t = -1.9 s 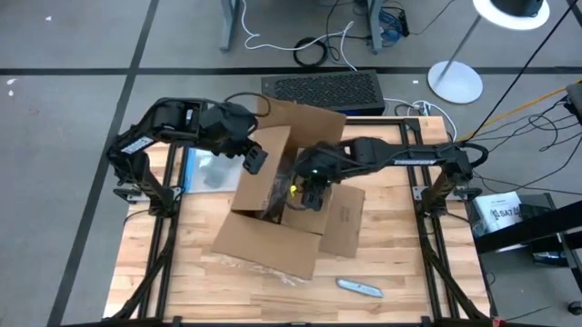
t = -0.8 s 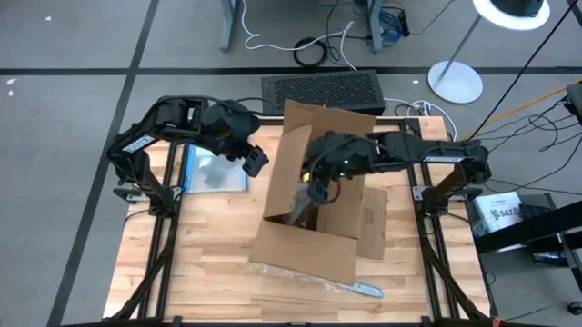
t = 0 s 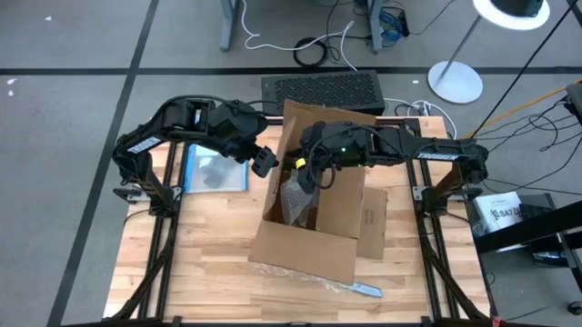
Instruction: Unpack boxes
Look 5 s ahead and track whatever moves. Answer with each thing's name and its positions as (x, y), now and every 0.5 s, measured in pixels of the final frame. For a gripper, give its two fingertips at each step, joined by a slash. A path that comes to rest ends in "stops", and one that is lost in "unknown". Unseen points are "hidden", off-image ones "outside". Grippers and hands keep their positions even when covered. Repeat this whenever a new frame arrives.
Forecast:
brown cardboard box: (318, 190) (306, 190) (288, 186) (287, 187) (287, 187) (287, 187) (287, 187) (287, 187) (292, 185) (296, 182) (300, 180)
robot's left gripper: (266, 154)/(277, 163) (263, 156)/(275, 165) (262, 156)/(274, 164) (265, 156)/(273, 164) (284, 175)/(290, 180) (310, 177)/(311, 181) (279, 165)/(285, 173) (257, 146)/(264, 154) (251, 144)/(259, 153) (235, 155)/(243, 161) (238, 163)/(246, 169)
robot's right gripper: (283, 163)/(286, 156) (273, 161)/(276, 155) (272, 159)/(275, 152) (285, 171)/(287, 164) (307, 171)/(310, 163) (307, 176)/(310, 169) (313, 178)/(316, 170) (295, 182)/(299, 175) (305, 184)/(307, 177) (310, 183)/(312, 177) (318, 179)/(320, 175)

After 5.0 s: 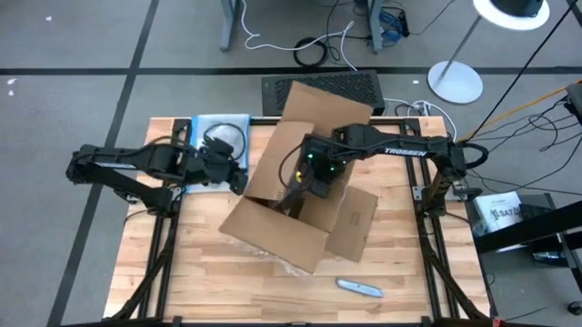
brown cardboard box: (300, 180) (313, 197) (316, 199) (316, 199) (317, 199) (322, 199) stops
robot's left gripper: (238, 163)/(246, 169) (260, 177)/(267, 182) (263, 178)/(269, 184) (260, 175)/(267, 180) (267, 175)/(273, 181) (264, 175)/(270, 182) (257, 158)/(260, 167) (269, 190)/(270, 202) (272, 197)/(268, 212) (282, 189)/(280, 202) (281, 186)/(280, 199)
robot's right gripper: (318, 179)/(320, 175) (320, 192)/(321, 188) (335, 185)/(337, 180) (323, 199)/(328, 189) (279, 185)/(281, 178) (282, 192)/(284, 185) (330, 195)/(332, 187) (304, 195)/(305, 187) (282, 188)/(283, 179) (269, 192)/(270, 183) (313, 174)/(315, 165)

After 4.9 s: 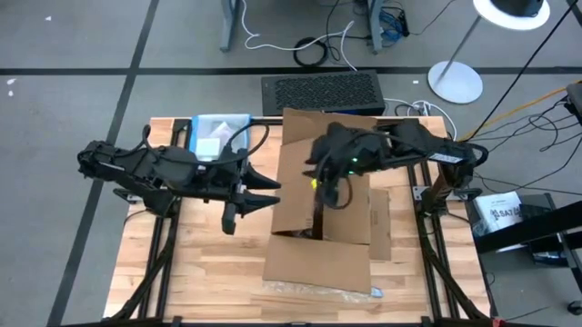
brown cardboard box: (324, 199) (324, 199) (323, 199) (325, 199) (327, 200) (332, 200) (341, 201) (348, 201) (352, 201) stops
robot's left gripper: (281, 186)/(280, 199) (281, 186)/(280, 200) (281, 172)/(283, 185) (270, 164)/(274, 176) (252, 171)/(257, 182) (269, 190)/(273, 202) (278, 195)/(281, 207) (275, 197)/(277, 208) (278, 196)/(280, 208) (279, 196)/(281, 208) (284, 193)/(285, 205)
robot's right gripper: (302, 173)/(304, 164) (306, 187)/(308, 179) (276, 190)/(277, 182) (268, 197)/(269, 188) (282, 200)/(284, 192) (317, 206)/(317, 198) (317, 201)/(318, 194) (334, 202)/(337, 195) (340, 209)/(342, 201) (354, 208)/(357, 201) (387, 223)/(390, 216)

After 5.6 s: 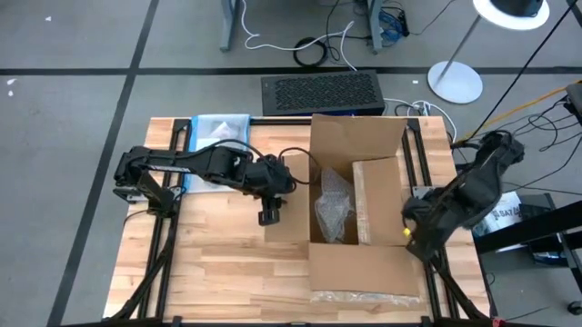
brown cardboard box: (354, 203) (341, 197) (333, 198) (326, 200) (322, 202) (321, 200) (318, 196) (314, 192) stops
robot's left gripper: (285, 189)/(286, 201) (285, 191)/(286, 203) (285, 193)/(286, 204) (278, 200)/(279, 211) (264, 177)/(266, 189) (314, 176)/(317, 181) (315, 182)/(325, 185) (318, 190)/(330, 194) (343, 192)/(351, 192) (357, 192)/(362, 192) (359, 189)/(364, 190)
robot's right gripper: (419, 247)/(423, 240) (397, 213)/(402, 207) (359, 239)/(362, 232) (358, 236)/(361, 229) (370, 226)/(374, 219) (369, 223)/(372, 217) (365, 219)/(369, 212) (360, 216)/(364, 209) (359, 215)/(363, 209) (359, 217)/(363, 211) (373, 210)/(373, 204)

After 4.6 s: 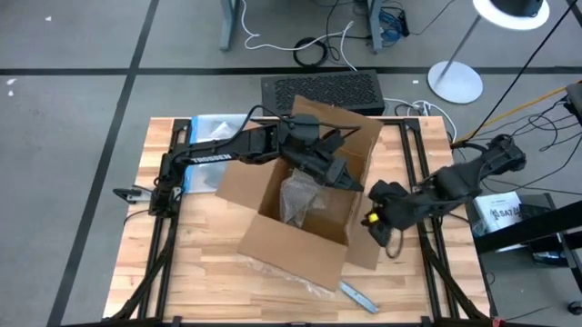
brown cardboard box: (310, 191) (310, 191) (310, 191) (310, 191) (310, 191) (314, 194) (324, 201) (335, 209) (345, 223) (345, 223) (326, 216)
robot's left gripper: (357, 191)/(362, 192) (361, 189)/(365, 190) (354, 187)/(356, 190) (295, 172)/(301, 178) (335, 193)/(335, 194) (346, 205)/(346, 205) (351, 204)/(351, 204) (342, 195)/(342, 195) (319, 187)/(319, 187) (321, 200)/(321, 200) (310, 196)/(310, 196)
robot's right gripper: (361, 221)/(364, 215) (376, 194)/(377, 189) (367, 163)/(370, 159) (358, 171)/(361, 167) (356, 173)/(358, 168) (342, 177)/(344, 172) (346, 188)/(349, 183) (374, 204)/(376, 198) (383, 223)/(384, 217) (381, 220)/(382, 214) (379, 218)/(381, 212)

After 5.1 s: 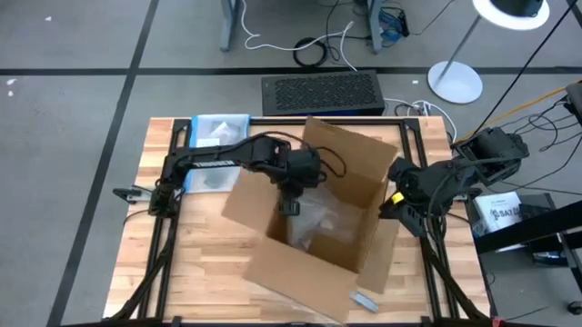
brown cardboard box: (322, 214) (306, 198) (289, 182) (276, 174) (273, 174) (280, 173) (282, 173) (282, 173) (283, 173) (294, 173) (301, 173)
robot's left gripper: (301, 191)/(301, 191) (294, 170)/(294, 171) (297, 172)/(297, 172) (302, 188)/(303, 189) (303, 192)/(303, 193) (263, 162)/(263, 162) (217, 184)/(217, 184) (190, 208)/(190, 209) (208, 210)/(208, 210) (236, 200)/(236, 201) (235, 220)/(235, 221)
robot's right gripper: (379, 218)/(380, 212) (379, 223)/(381, 217) (359, 219)/(362, 214) (325, 207)/(329, 203) (329, 203)/(334, 199) (340, 190)/(345, 185) (368, 221)/(370, 215) (371, 243)/(374, 237) (374, 252)/(378, 247) (360, 232)/(364, 228) (369, 236)/(373, 232)

